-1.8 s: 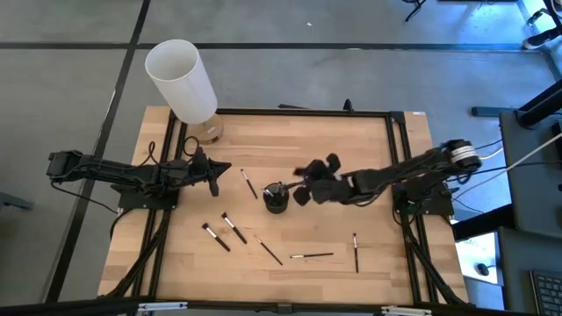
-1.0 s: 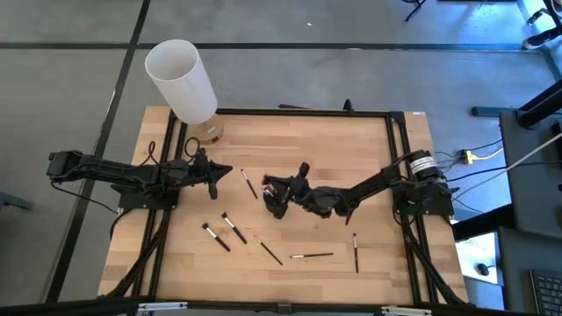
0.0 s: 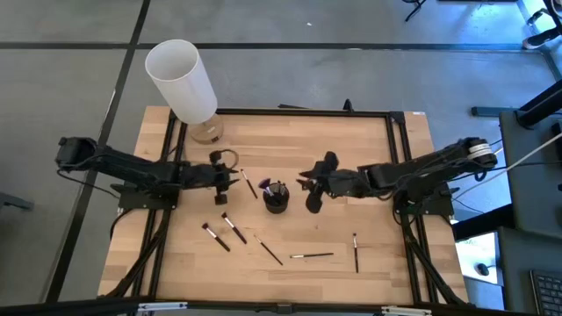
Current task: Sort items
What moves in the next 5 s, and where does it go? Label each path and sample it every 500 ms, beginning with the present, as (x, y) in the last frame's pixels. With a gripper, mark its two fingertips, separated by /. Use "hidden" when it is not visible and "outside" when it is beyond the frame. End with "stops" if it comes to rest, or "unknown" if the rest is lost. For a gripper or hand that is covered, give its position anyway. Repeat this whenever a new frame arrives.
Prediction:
thin black makeup brush: (249, 183) (249, 183) (249, 184) (251, 182) (253, 177) (255, 170) (263, 173) (271, 185) (275, 191) stops
robot's left gripper: (239, 173)/(240, 179) (244, 170)/(243, 177) (244, 166)/(242, 172) (241, 174)/(241, 174) (237, 164)/(237, 164) (242, 145)/(242, 145) (255, 150)/(255, 150) (268, 165)/(268, 165) (273, 171)/(271, 172) (276, 180)/(276, 185) (232, 215)/(229, 220)
robot's right gripper: (296, 180)/(298, 174) (300, 184)/(302, 178) (302, 186)/(304, 180) (302, 186)/(304, 180) (307, 167)/(311, 162) (313, 162)/(317, 157) (317, 161)/(321, 156) (316, 162)/(321, 157) (316, 165)/(320, 160) (314, 167)/(319, 162) (313, 179)/(317, 173)

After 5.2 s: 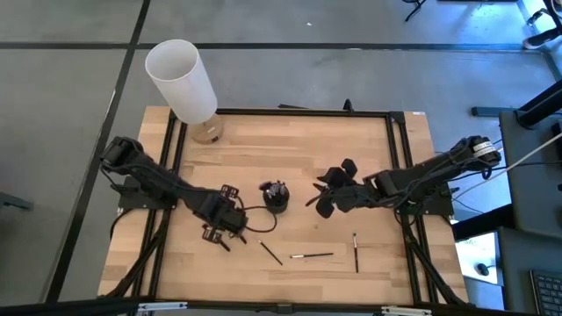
thick black makeup brush: (234, 228) (234, 228) (234, 228) (234, 227) (234, 226) (239, 219) (243, 212) (247, 205) (261, 188) (269, 183) (273, 186)
robot's left gripper: (230, 211)/(226, 219) (222, 212)/(219, 220) (226, 217)/(224, 220) (224, 211)/(224, 211) (230, 209)/(229, 210) (221, 207)/(216, 216) (220, 210)/(218, 215) (235, 194)/(234, 194) (254, 162)/(254, 162) (259, 168)/(258, 168) (262, 169)/(256, 169)

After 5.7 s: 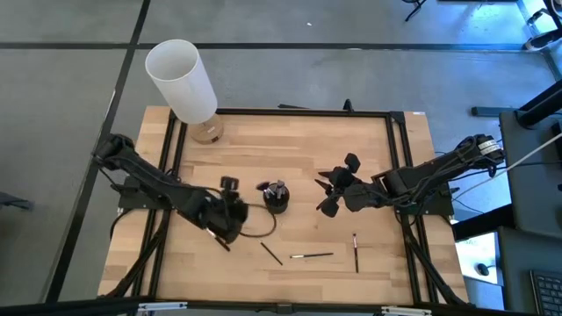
thick black makeup brush: (216, 237) (216, 237) (216, 237) (216, 237) (217, 238) (220, 241) (221, 242) (219, 244) (231, 241) (243, 217) (256, 200)
robot's left gripper: (243, 199)/(242, 208) (205, 234)/(204, 242) (199, 231)/(197, 239) (204, 226)/(202, 234) (204, 222)/(203, 227) (209, 224)/(209, 224) (213, 223)/(210, 229) (213, 224)/(210, 230) (218, 226)/(218, 227) (235, 197)/(234, 198) (249, 170)/(249, 170)

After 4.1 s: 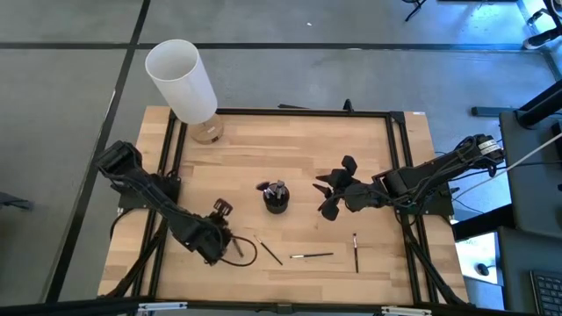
thick black makeup brush: (234, 240) (245, 212) (259, 197) (271, 186) (276, 190) stops
robot's left gripper: (224, 222)/(223, 222) (238, 190)/(238, 191) (253, 164)/(253, 164) (266, 163)/(266, 163) (270, 167)/(267, 168) (268, 184)/(267, 188) (260, 235)/(257, 242) stops

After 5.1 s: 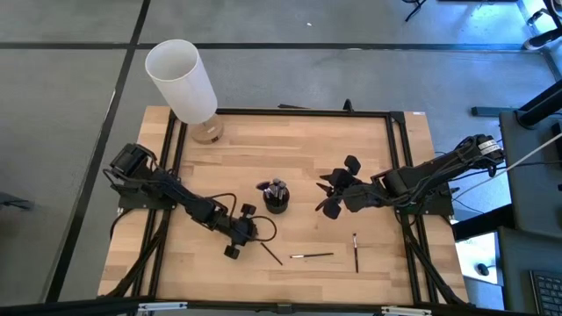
thin black makeup brush: (269, 250) (271, 241) (274, 232) (281, 214) (281, 194) (276, 190) (274, 193) stops
robot's left gripper: (256, 236)/(254, 241) (255, 239)/(255, 239) (256, 237)/(255, 237) (268, 205)/(268, 205) (265, 184)/(265, 184) (261, 177)/(261, 177) (250, 177)/(250, 177) (254, 175)/(250, 178) (282, 226)/(280, 233) (291, 252)/(291, 260) (292, 254)/(292, 262)

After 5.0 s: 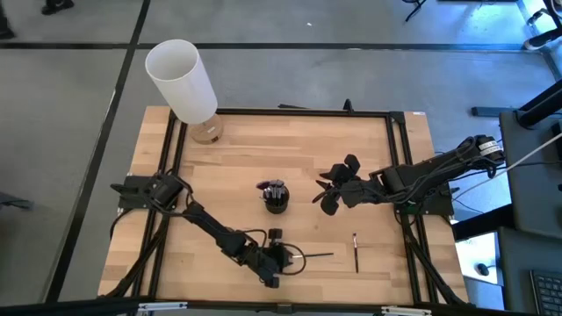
slim brush with silver ferrule: (312, 255) (305, 249) (287, 224) (267, 199) stops
robot's left gripper: (292, 254)/(292, 262) (287, 258)/(286, 258) (273, 213)/(273, 213) (238, 189)/(238, 189) (242, 175)/(241, 176) (251, 177)/(249, 179) (242, 195)/(240, 199) (252, 198)/(251, 201) stops

